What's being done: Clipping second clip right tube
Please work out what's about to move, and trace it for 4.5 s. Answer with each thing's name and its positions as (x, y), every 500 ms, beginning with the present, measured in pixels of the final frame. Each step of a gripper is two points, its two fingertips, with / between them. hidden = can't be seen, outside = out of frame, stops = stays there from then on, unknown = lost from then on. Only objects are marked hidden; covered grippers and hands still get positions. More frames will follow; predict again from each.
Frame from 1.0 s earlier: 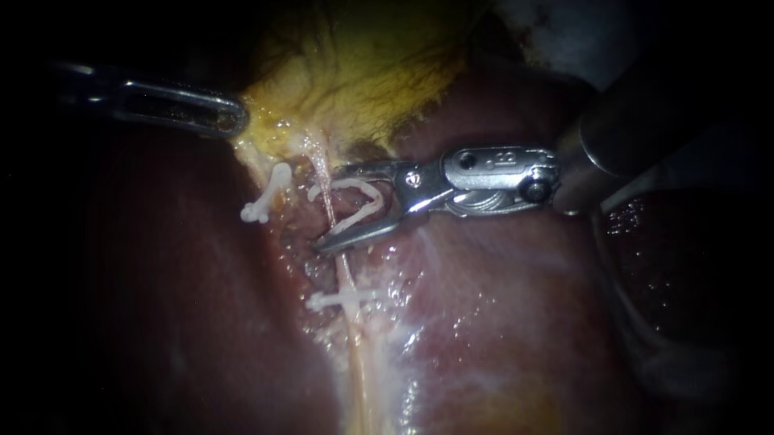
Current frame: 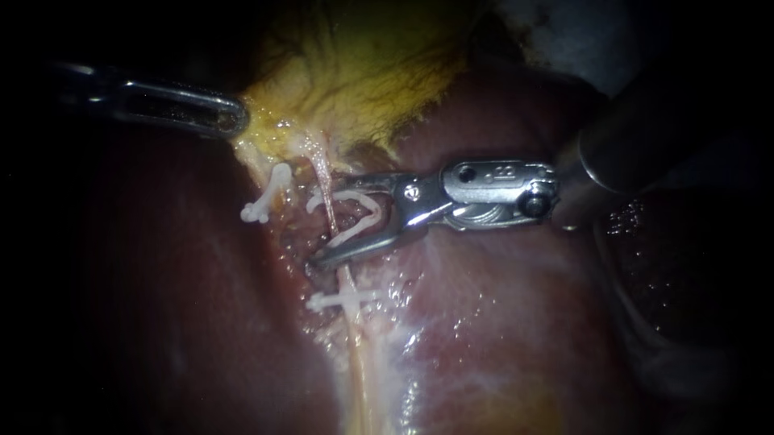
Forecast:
white surgical clip: (345, 214) (341, 237) (337, 262) (337, 269) (336, 277) (335, 284) (333, 283) (331, 285) (328, 281) (325, 277)
right gripper: (312, 192)/(307, 268) (310, 214)/(307, 285) (304, 240)/(307, 309) (302, 249)/(306, 315) (301, 257)/(305, 321) (300, 266)/(304, 327) (298, 266)/(303, 324) (295, 279)/(298, 316) (291, 284)/(294, 308) (287, 286)/(290, 300)

